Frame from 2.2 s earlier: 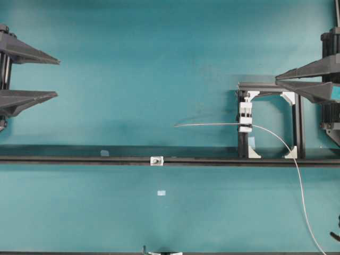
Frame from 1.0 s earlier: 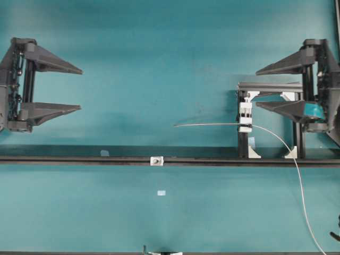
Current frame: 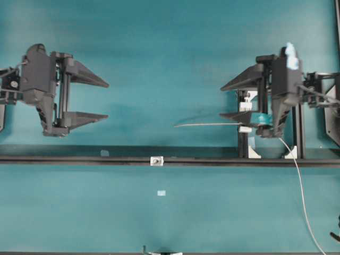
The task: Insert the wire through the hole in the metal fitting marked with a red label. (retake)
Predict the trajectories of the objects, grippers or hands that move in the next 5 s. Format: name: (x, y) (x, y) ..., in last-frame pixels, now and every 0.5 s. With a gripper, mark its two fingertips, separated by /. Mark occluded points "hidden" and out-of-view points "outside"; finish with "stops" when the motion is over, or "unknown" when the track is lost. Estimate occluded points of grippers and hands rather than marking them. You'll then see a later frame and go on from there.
thin white wire: (285, 145) (285, 145) (285, 145) (285, 145) (285, 145) (285, 144) (285, 143) (284, 143) (280, 140) (274, 144) (267, 149)
robot's left gripper: (107, 84)/(106, 120) (114, 88)/(113, 122) (117, 90)/(116, 123) (117, 90)/(116, 123) (117, 90)/(116, 123) (117, 90)/(116, 123) (117, 90)/(116, 123) (117, 90)/(116, 123) (118, 86)/(118, 121) (117, 84)/(116, 119) (117, 103)/(113, 138)
robot's right gripper: (226, 117)/(228, 88) (216, 121)/(218, 93) (209, 128)/(211, 101) (204, 131)/(207, 104) (200, 132)/(202, 105) (197, 129)/(199, 106) (200, 117)/(200, 116) (199, 117)/(199, 116) (203, 111)/(203, 110) (206, 108)/(206, 107) (207, 116)/(208, 115)

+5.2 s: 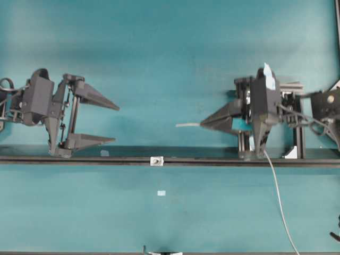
thin white wire: (264, 151) (260, 160) (256, 170) (255, 173) (253, 173) (253, 173) (251, 175) (248, 176) (246, 178) (240, 180) (234, 182)
robot's left gripper: (118, 106)/(113, 142) (124, 120)/(118, 153) (132, 135)/(125, 166) (136, 141)/(128, 171) (139, 142)/(132, 172) (140, 142)/(132, 172) (140, 142)/(132, 172) (140, 142)/(132, 173) (141, 142)/(133, 173) (142, 143)/(134, 173) (143, 143)/(135, 174)
robot's right gripper: (207, 126)/(207, 125) (201, 147)/(201, 146) (199, 165)/(199, 165) (198, 164)/(198, 163) (197, 162)/(197, 161) (197, 161)/(197, 160) (196, 162)/(196, 161) (194, 164)/(194, 163) (190, 165)/(190, 164) (186, 162)/(186, 161) (177, 163)/(177, 162)

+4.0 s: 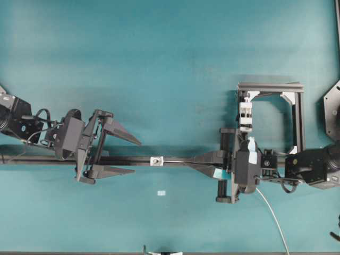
thin white wire: (246, 178) (240, 180) (234, 182) (229, 184) (226, 184) (225, 184) (224, 184) (224, 185) (223, 186) (214, 184) (207, 181)
robot's left gripper: (141, 142)/(133, 173) (142, 143)/(135, 173) (143, 143)/(136, 173) (143, 143)/(136, 174) (147, 145)/(140, 175) (145, 157)/(144, 164) (144, 161)/(144, 161) (144, 161)/(144, 161) (144, 161)/(144, 161) (130, 163)/(130, 163) (98, 157)/(98, 157)
robot's right gripper: (190, 165)/(190, 164) (185, 162)/(185, 161) (177, 162)/(177, 161) (174, 164)/(174, 163) (168, 165)/(168, 164) (168, 165)/(168, 164) (168, 165)/(168, 164) (168, 166)/(169, 165) (168, 181)/(171, 151) stops

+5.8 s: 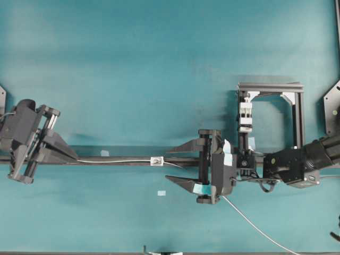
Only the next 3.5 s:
robot's left gripper: (77, 158)/(77, 159) (86, 142)/(76, 172) (91, 128)/(84, 158) (94, 114)/(89, 143) (98, 110)/(93, 141) (100, 104)/(96, 135) (100, 104)/(96, 134) unknown
robot's right gripper: (170, 181)/(172, 152) (170, 181)/(172, 152) (174, 179)/(176, 149) (179, 165)/(182, 134) (177, 150)/(182, 121) (181, 139)/(187, 110) (187, 137)/(193, 108) unknown

